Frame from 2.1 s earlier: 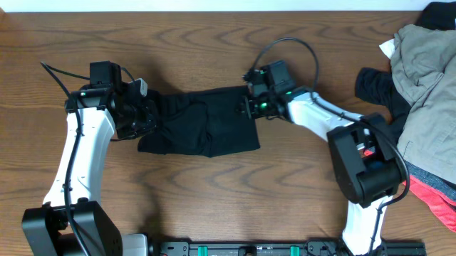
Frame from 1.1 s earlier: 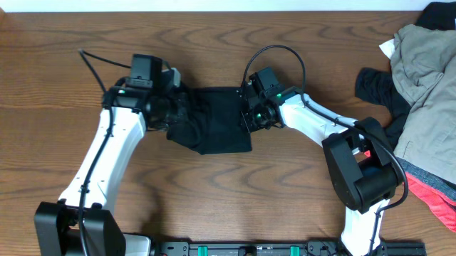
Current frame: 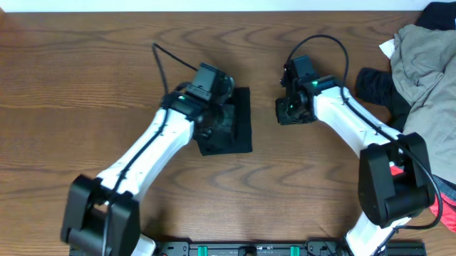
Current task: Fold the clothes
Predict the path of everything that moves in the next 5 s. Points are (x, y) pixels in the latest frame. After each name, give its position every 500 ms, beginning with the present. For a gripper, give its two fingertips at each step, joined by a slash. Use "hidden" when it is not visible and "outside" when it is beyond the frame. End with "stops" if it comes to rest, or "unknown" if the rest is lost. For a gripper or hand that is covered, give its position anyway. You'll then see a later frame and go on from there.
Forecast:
black garment: (224, 121) (235, 121) stops
robot's left gripper: (229, 119)/(230, 119) (250, 135)/(267, 142) (195, 102)/(214, 104) (203, 122)/(221, 123) (209, 152)/(227, 151) (198, 124)/(216, 122) (186, 79)/(203, 79) (199, 96)/(213, 95) (202, 102)/(215, 101) stops
robot's right gripper: (281, 118)/(290, 117) (283, 118)/(293, 117) (267, 109)/(277, 107) (252, 106)/(261, 103) (255, 120)/(265, 116) (248, 144)/(257, 136) (226, 152)/(232, 137) (223, 149)/(228, 135) (220, 146)/(223, 138) (209, 155)/(213, 140) (211, 146)/(214, 133)

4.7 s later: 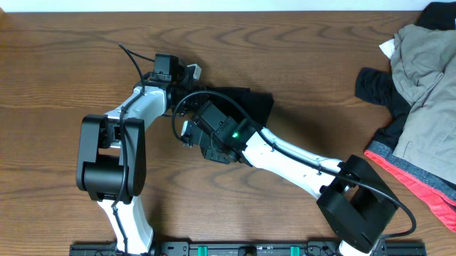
robot's left gripper: (202, 102)/(215, 101) (202, 102)/(215, 101) (208, 102)/(208, 102) (205, 103)/(206, 103) (196, 105)/(211, 103) (186, 103)/(203, 100) (214, 104)/(220, 104) (225, 140)/(230, 138) (223, 153)/(230, 150) (215, 158)/(226, 154) (193, 154)/(205, 149)
robot's right gripper: (210, 151)/(213, 138) (213, 146)/(215, 137) (217, 139)/(217, 139) (225, 164)/(226, 159) (217, 151)/(219, 147) (252, 103)/(252, 103) (240, 99)/(241, 99) (233, 112)/(233, 112) (238, 111)/(240, 111) (241, 108)/(248, 110) (261, 87)/(272, 88)

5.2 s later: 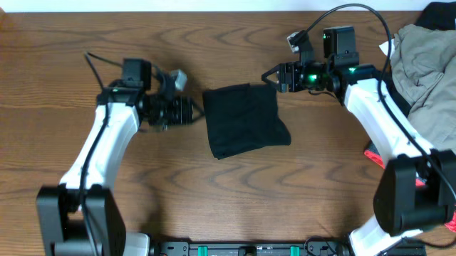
black garment: (244, 119) (244, 119) (244, 119) (242, 125) (236, 127) (234, 132) (234, 134) (234, 134) (236, 134) (215, 123) (160, 106)
robot's left gripper: (191, 116)/(203, 115) (202, 80)/(215, 81) (217, 97)/(228, 98) (214, 110)/(224, 109) (209, 133)/(218, 131) (203, 145)/(214, 141) (178, 115)/(205, 115) (193, 129)/(216, 130) (209, 135)/(221, 135) (196, 128)/(197, 128) (123, 103)/(125, 103)
robot's right gripper: (263, 77)/(276, 75) (242, 117)/(257, 111) (234, 134)/(250, 127) (240, 154)/(256, 149) (256, 138)/(276, 132) (289, 108)/(311, 101) (251, 123)/(270, 112) (248, 126)/(266, 115) (247, 125)/(266, 114) (253, 126)/(271, 116) (260, 123)/(278, 114)

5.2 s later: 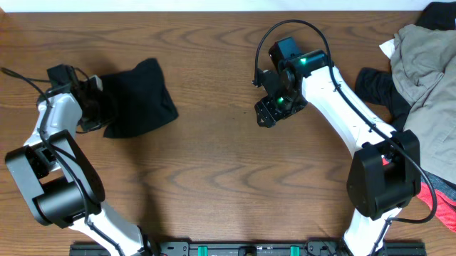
black garment: (136, 100) (129, 107) (129, 107) (129, 107) (125, 107) (122, 107) stops
robot's left gripper: (114, 114)/(116, 113) (87, 126)/(103, 119) (106, 81)/(124, 76) (160, 96)/(176, 95) (146, 124)/(162, 123) (146, 120)/(164, 120) (136, 74)/(172, 78) (126, 95)/(165, 99) (122, 136)/(162, 136) (126, 151)/(165, 151) (126, 152)/(165, 151)
robot's right gripper: (260, 123)/(278, 114) (260, 123)/(278, 114) (259, 121)/(277, 111) (259, 122)/(277, 112) (259, 122)/(278, 113) (259, 112)/(279, 104) (300, 62)/(334, 61) (345, 62)/(388, 63) (352, 148)/(397, 148) (347, 179)/(391, 179) (351, 169)/(396, 168)

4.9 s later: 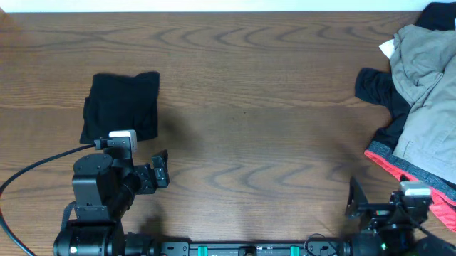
robot's left gripper: (126, 151)/(165, 151) (126, 152)/(165, 151) (126, 152)/(165, 151) (126, 152)/(165, 151) (116, 160)/(157, 159) (117, 142)/(156, 140) (123, 145)/(160, 143) stops
robot's right gripper: (353, 176)/(399, 175) (340, 139)/(381, 137) (334, 143)/(374, 141) stops

